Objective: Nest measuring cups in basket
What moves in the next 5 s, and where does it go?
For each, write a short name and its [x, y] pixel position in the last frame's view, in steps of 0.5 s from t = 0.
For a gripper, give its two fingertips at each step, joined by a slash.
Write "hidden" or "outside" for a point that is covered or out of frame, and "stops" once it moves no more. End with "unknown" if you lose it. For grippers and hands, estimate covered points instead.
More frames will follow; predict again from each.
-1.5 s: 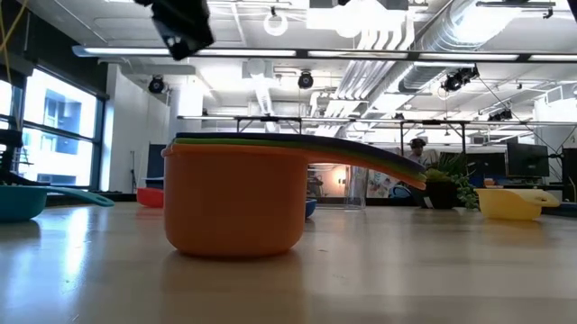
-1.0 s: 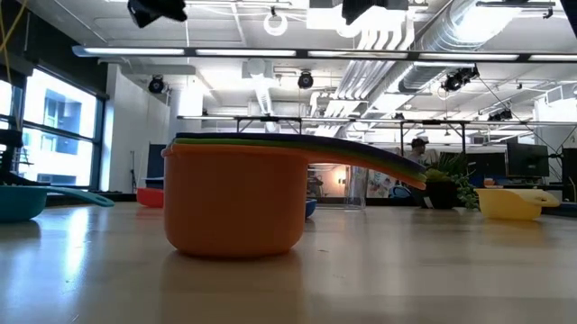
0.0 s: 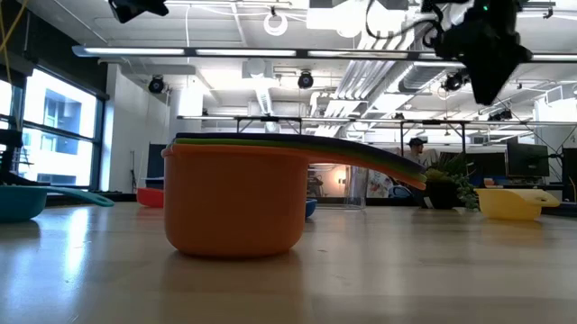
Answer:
yellow measuring cup: [514, 203] [514, 203] [514, 203] [514, 203] [514, 203] [514, 203] [514, 203] [510, 195] [462, 141] [383, 61] [311, 7]
robot's left gripper: outside [172, 17]/[172, 11] [180, 37]/[183, 34] [180, 42]/[184, 38] [180, 42]/[183, 38] [180, 42]/[183, 38] [180, 42]/[183, 38] [180, 42]/[183, 38] [178, 38]/[181, 33] [155, 40]/[155, 33] [143, 32]/[145, 22]
robot's right gripper: [480, 106]/[487, 107] [467, 146]/[486, 151] [459, 131]/[474, 140] [473, 143]/[487, 148] [481, 168]/[495, 168] [487, 191]/[501, 188] [490, 202]/[497, 200] [496, 200]/[496, 200] [441, 132]/[441, 132] [376, 48]/[376, 48] outside

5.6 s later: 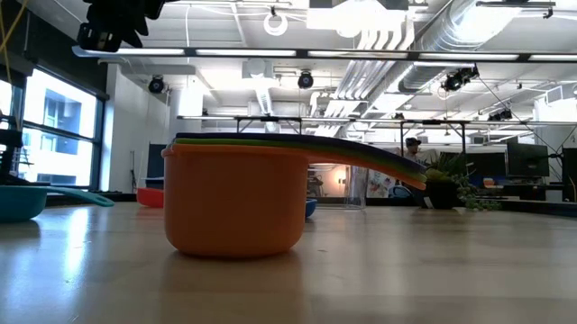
yellow measuring cup: hidden [254, 0] [258, 7] [261, 14] [274, 63] [280, 77] [285, 82] [278, 115] [264, 158] stops
robot's right gripper: outside outside outside outside [251, 51]/[251, 52] [248, 62]/[248, 63] [254, 77]/[255, 81] [256, 73]/[260, 83] [265, 51]/[276, 79] outside outside/[253, 47]

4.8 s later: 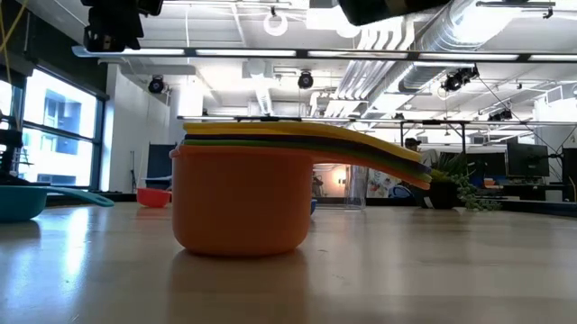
robot's left gripper: [133, 33]/[136, 23] [133, 34]/[135, 23] [133, 34]/[135, 23] [133, 34]/[135, 23] [113, 27]/[114, 17] [100, 18]/[102, 7] [88, 7]/outside outside outside outside outside
robot's right gripper: outside [221, 73]/[278, 109] [319, 131]/[361, 147] [298, 100]/[340, 122] [249, 21]/[276, 41] [296, 46]/[308, 55] [329, 40]/[335, 45] [351, 36]/[356, 40] stops

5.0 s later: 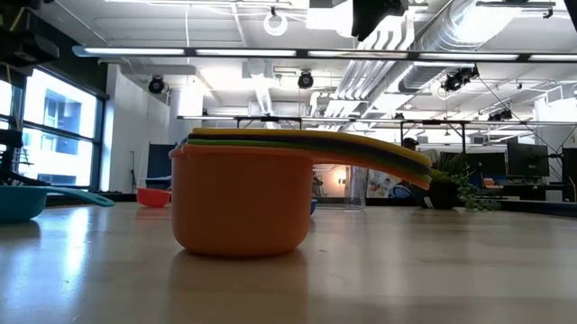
teal measuring cup: [27, 202] [27, 202] [27, 202] [27, 202] [28, 201] [30, 198] [65, 122] [149, 40] [213, 7] [244, 29] [254, 40]
robot's left gripper: outside outside outside outside outside outside outside [109, 21]/[108, 21] outside [196, 14]/[195, 14] [201, 18]/[200, 18]
robot's right gripper: [354, 36]/[360, 41] [354, 36]/[360, 41] [353, 36]/[358, 41] [353, 36]/[358, 41] [353, 36]/[358, 41] [353, 36]/[358, 41] [350, 31]/[357, 37] [348, 16]/[356, 25] [344, 17]/[354, 24] [344, 24]/[355, 29] [344, 24]/[356, 29]

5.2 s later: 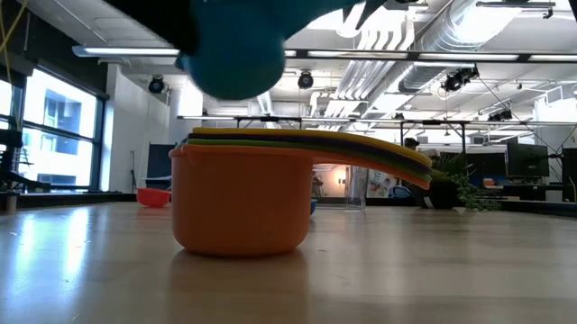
teal measuring cup: [255, 36] [265, 60] [271, 79] [273, 104] [272, 150] stops
robot's left gripper: [193, 22]/[192, 22] [191, 36]/[190, 36] [200, 83]/[199, 83] [205, 87]/[195, 86] [203, 83]/[177, 80] [212, 47]/[183, 39] [158, 14]/[133, 2] outside outside outside outside
robot's right gripper: [344, 24]/[356, 29] [343, 29]/[354, 34] [343, 29]/[354, 34] [343, 29]/[354, 34] [343, 29]/[354, 34] [343, 28]/[355, 33] [346, 1]/[358, 9] outside [400, 23]/[418, 34] [387, 102]/[407, 115] [382, 131]/[403, 145]

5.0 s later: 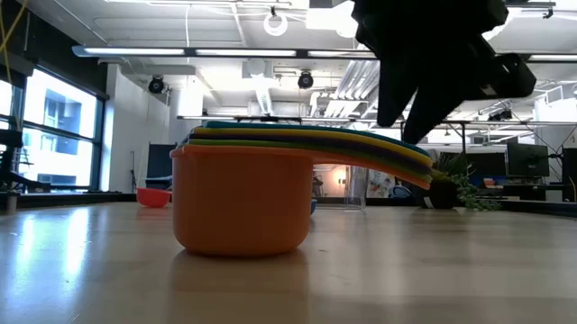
robot's left gripper: outside outside outside outside outside [151, 29]/[149, 24] [140, 100]/[140, 98] [145, 136]/[146, 135] [146, 165]/[147, 165] [152, 176]/[153, 178] [154, 176]/[155, 178]
robot's right gripper: [382, 131]/[403, 145] [392, 169]/[415, 183] [402, 164]/[426, 181] [398, 162]/[422, 179] [344, 71]/[361, 90] [332, 26]/[341, 41] [349, 43]/[355, 55] [352, 62]/[358, 72] [352, 69]/[360, 78] stops

